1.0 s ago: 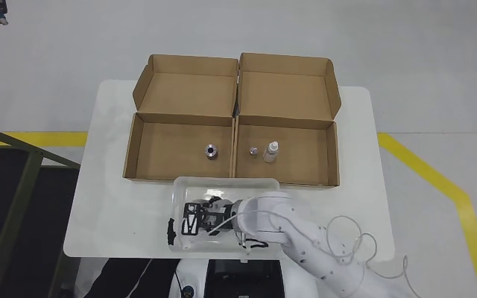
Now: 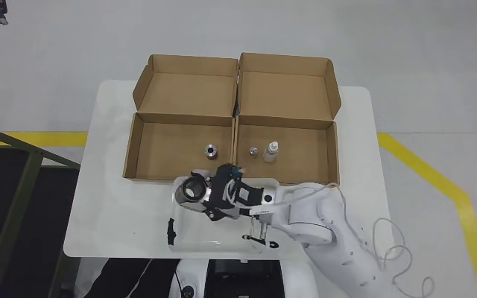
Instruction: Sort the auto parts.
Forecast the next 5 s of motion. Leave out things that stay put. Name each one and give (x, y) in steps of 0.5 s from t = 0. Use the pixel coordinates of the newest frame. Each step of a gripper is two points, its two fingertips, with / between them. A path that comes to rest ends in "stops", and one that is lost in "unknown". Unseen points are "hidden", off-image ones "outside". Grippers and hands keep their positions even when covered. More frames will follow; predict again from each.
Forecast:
dark metal cylindrical sleeve: (190, 191) (190, 172) (191, 154) (185, 149) (182, 148) (181, 147) (182, 146) (187, 152) (189, 153) (189, 153) hidden
robot's right gripper: (182, 204)/(191, 177) (183, 186)/(193, 153) (189, 165)/(202, 130) (175, 161)/(188, 134) (170, 157)/(183, 135) (170, 153)/(182, 134) (172, 153)/(183, 137) (175, 153)/(186, 137) (176, 156)/(187, 140) (163, 167)/(187, 129) (159, 177)/(183, 126)

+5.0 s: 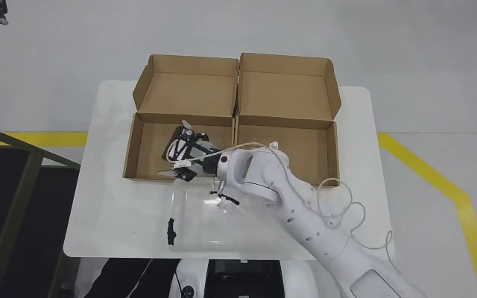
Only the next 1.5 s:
robot's right gripper: (159, 177)/(183, 126) (209, 170)/(241, 119) (281, 170)/(326, 134) (324, 175)/(376, 149)

